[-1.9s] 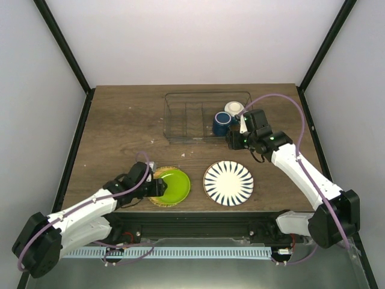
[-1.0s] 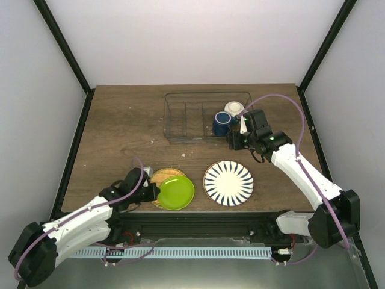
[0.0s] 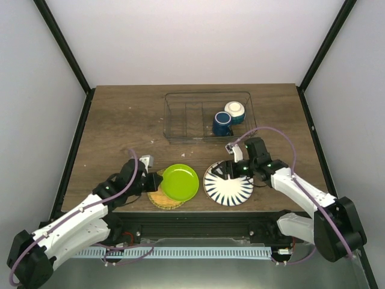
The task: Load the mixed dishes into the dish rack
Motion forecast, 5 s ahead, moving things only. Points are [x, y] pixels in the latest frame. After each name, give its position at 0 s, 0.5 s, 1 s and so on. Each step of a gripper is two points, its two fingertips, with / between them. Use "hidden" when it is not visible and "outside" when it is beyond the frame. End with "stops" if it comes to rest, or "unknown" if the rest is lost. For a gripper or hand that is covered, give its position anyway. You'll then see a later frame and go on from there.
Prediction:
green plate: [180, 182] [185, 178] [186, 179] [186, 158] [192, 123] [194, 96] [192, 99] [193, 107] stops
robot's left gripper: [162, 178]/[162, 178] [167, 173]/[167, 173] [167, 174]/[167, 174] [160, 174]/[173, 174] [143, 178]/[163, 175] [142, 180]/[162, 177] [142, 180]/[162, 177] [141, 180]/[161, 177] [140, 185]/[160, 182] [137, 189]/[157, 185] [140, 189]/[158, 184]
robot's right gripper: [212, 171]/[221, 169] [200, 175]/[208, 172] [193, 175]/[194, 174] [193, 160]/[194, 159] [202, 109]/[203, 108] [202, 91]/[203, 89] [199, 95]/[199, 93] [199, 102]/[199, 100] [198, 106]/[200, 97] [201, 105]/[205, 91] [188, 135]/[195, 124]

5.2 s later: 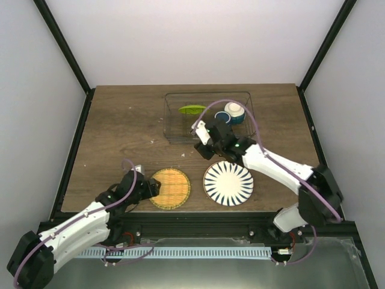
yellow woven-pattern plate: [169, 189] [174, 189] [177, 187] [177, 184] [182, 184] [183, 183] [187, 151] [190, 126] [191, 120] stops
robot's left gripper: [146, 188]/[161, 184] [158, 188]/[159, 188] [159, 185]/[159, 184] [159, 177]/[159, 177] [164, 177]/[164, 177] [163, 176]/[168, 177] [155, 178]/[169, 179] [154, 183]/[169, 183] [156, 186]/[171, 186] [158, 185]/[173, 185] [159, 185]/[174, 186]
robot's right gripper: [195, 146]/[203, 137] [202, 156]/[214, 149] [203, 169]/[218, 160] [192, 179]/[203, 171] [188, 183]/[192, 178] [190, 183]/[191, 181] [192, 148]/[194, 146] [204, 118]/[206, 115] [198, 119]/[198, 116] [199, 114]/[199, 111] [198, 113]/[198, 110]

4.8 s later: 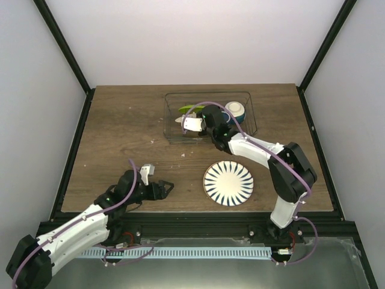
robot's left gripper: [159, 185]/[174, 186] [160, 186]/[175, 186] [160, 186]/[175, 187] [163, 188]/[178, 188] [184, 176]/[200, 180] [203, 174]/[210, 177] [200, 176]/[206, 178] [202, 177]/[208, 180] [204, 178]/[207, 179] [206, 176]/[207, 176] [202, 173]/[202, 173]
robot's right gripper: [199, 115]/[199, 112] [198, 113]/[198, 110] [200, 115]/[202, 107] [207, 119]/[211, 108] [217, 137]/[229, 127] [238, 132]/[257, 130] [251, 134]/[272, 134] [252, 137]/[273, 137] [251, 136]/[272, 136] [251, 136]/[272, 135] [245, 139]/[267, 137]

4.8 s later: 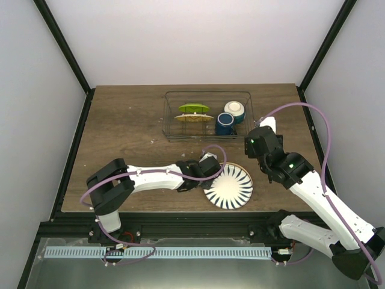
white plate with blue stripes: [228, 187] [218, 186] [209, 186] [206, 186] [206, 186] [206, 186] [204, 186] [201, 187] [202, 184] [203, 167] [205, 144]
orange plate: [229, 184] [225, 187] [222, 190] [221, 190] [220, 190] [220, 189] [222, 187] [225, 183] [228, 178] stops
robot's left gripper: [205, 175]/[206, 175] [192, 172]/[192, 172] [186, 173]/[186, 173] [184, 174]/[184, 174] [183, 175]/[183, 175] [183, 177]/[183, 177] [184, 177]/[184, 177] [179, 181]/[179, 181] [173, 176]/[188, 180] [150, 171]/[172, 171] [151, 174]/[172, 175]
robot's right gripper: [250, 137]/[271, 136] [235, 153]/[256, 149] [219, 156]/[237, 153] [215, 169]/[227, 167] [215, 173]/[227, 171] [216, 176]/[229, 174] [214, 181]/[223, 181] [213, 177]/[214, 177] [213, 175]/[214, 175] [216, 158]/[217, 157] [213, 141]/[214, 139]

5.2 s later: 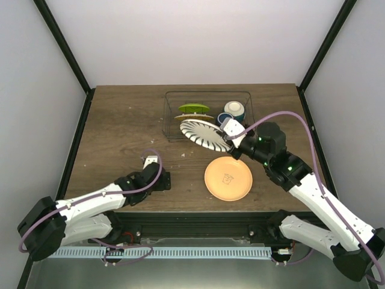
white plate with blue stripes: [206, 135] [200, 139] [201, 133] [200, 131] [199, 130] [196, 129] [193, 128] [192, 124] [192, 121] stops
robot's right gripper: [217, 131]/[219, 129] [207, 137]/[208, 134] [203, 133]/[204, 131] [201, 131]/[202, 129] [200, 131]/[200, 129] [198, 134]/[198, 132] [192, 126]/[193, 124] [194, 122]/[195, 118] [199, 112]/[201, 106] [202, 113]/[205, 105] [206, 113]/[209, 106]

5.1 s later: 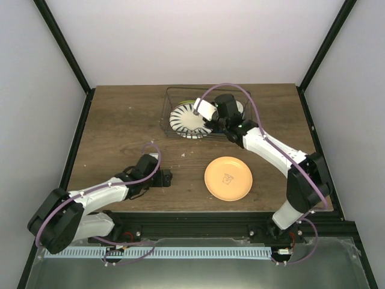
orange plate: [229, 179] [229, 179] [229, 179] [229, 179] [223, 180] [217, 182] [204, 176] [194, 170] [194, 168] [195, 160] [197, 141]
robot's left gripper: [153, 175]/[172, 176] [157, 175]/[176, 177] [180, 168]/[199, 172] [196, 167]/[215, 172] [205, 172]/[214, 174] [210, 172]/[210, 172] [177, 166]/[178, 166] [172, 163]/[172, 163] [174, 160]/[175, 160] [168, 159]/[178, 160] [154, 162]/[172, 164]
robot's right gripper: [206, 111]/[209, 105] [213, 113]/[219, 108] [233, 123]/[241, 121] [239, 130]/[248, 128] [241, 132]/[251, 131] [237, 139]/[249, 136] [222, 148]/[234, 145] [211, 157]/[222, 154] [208, 164]/[212, 162] [209, 160]/[210, 160] [213, 128]/[215, 127]

